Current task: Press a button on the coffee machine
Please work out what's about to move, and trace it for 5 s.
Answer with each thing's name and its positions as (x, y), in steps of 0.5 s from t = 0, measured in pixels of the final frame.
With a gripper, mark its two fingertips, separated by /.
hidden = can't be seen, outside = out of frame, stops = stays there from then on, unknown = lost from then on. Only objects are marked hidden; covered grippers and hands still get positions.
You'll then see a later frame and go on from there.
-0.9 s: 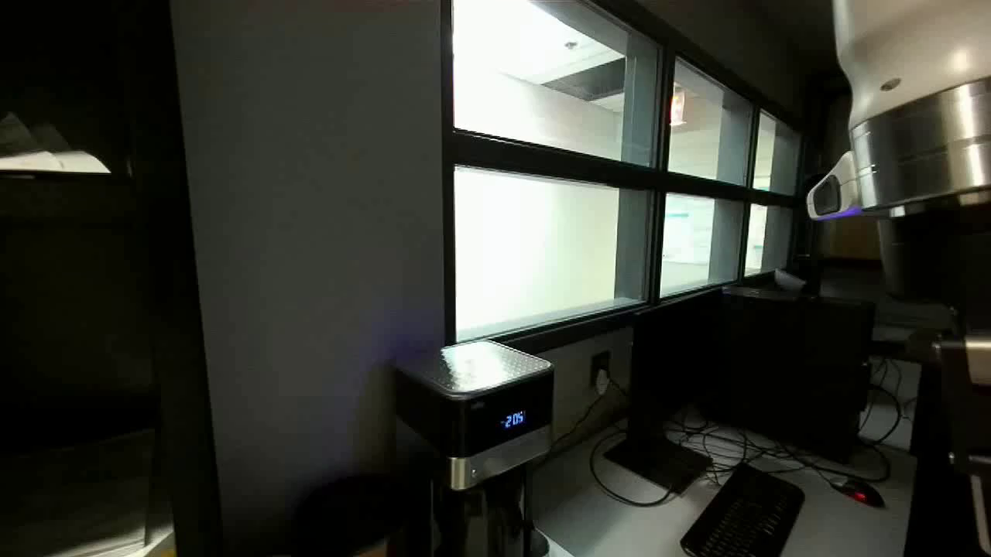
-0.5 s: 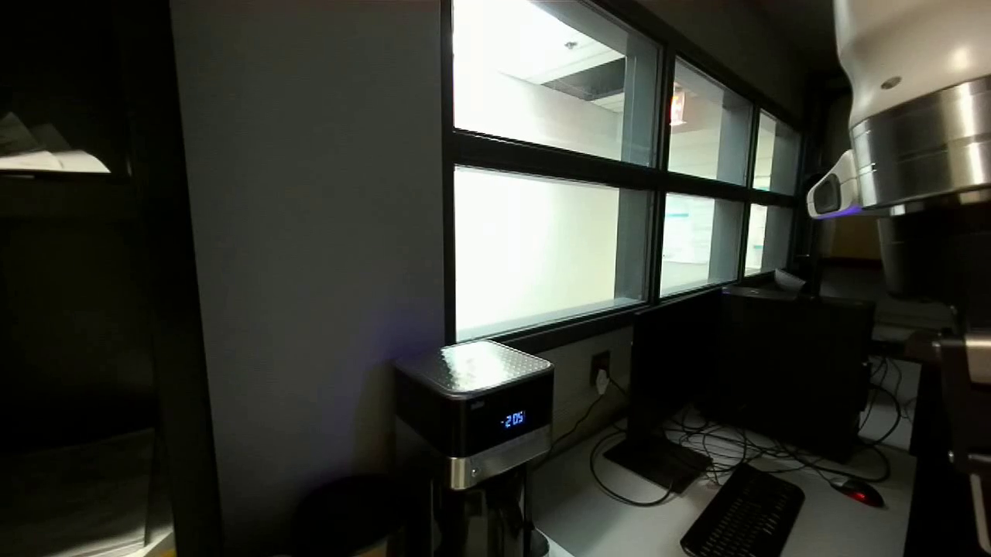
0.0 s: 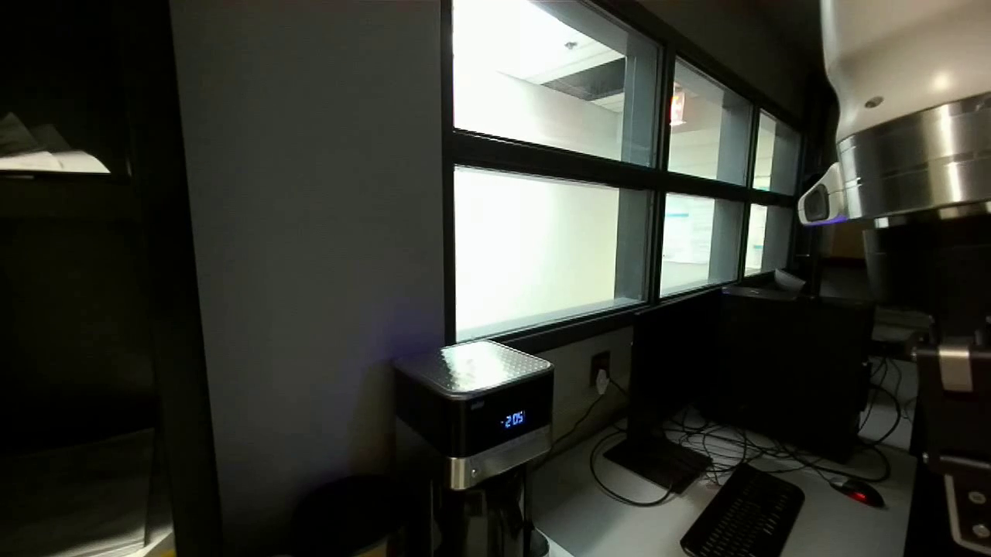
gripper: outside (871, 481)/(853, 536) (757, 483)/(753, 497) (678, 454)/(678, 455) (620, 443)/(620, 444) (574, 455)/(574, 456) (541, 467)/(540, 468) (518, 475)/(518, 475) (503, 472)/(502, 473) (495, 474)/(495, 474) (487, 477)/(487, 477)

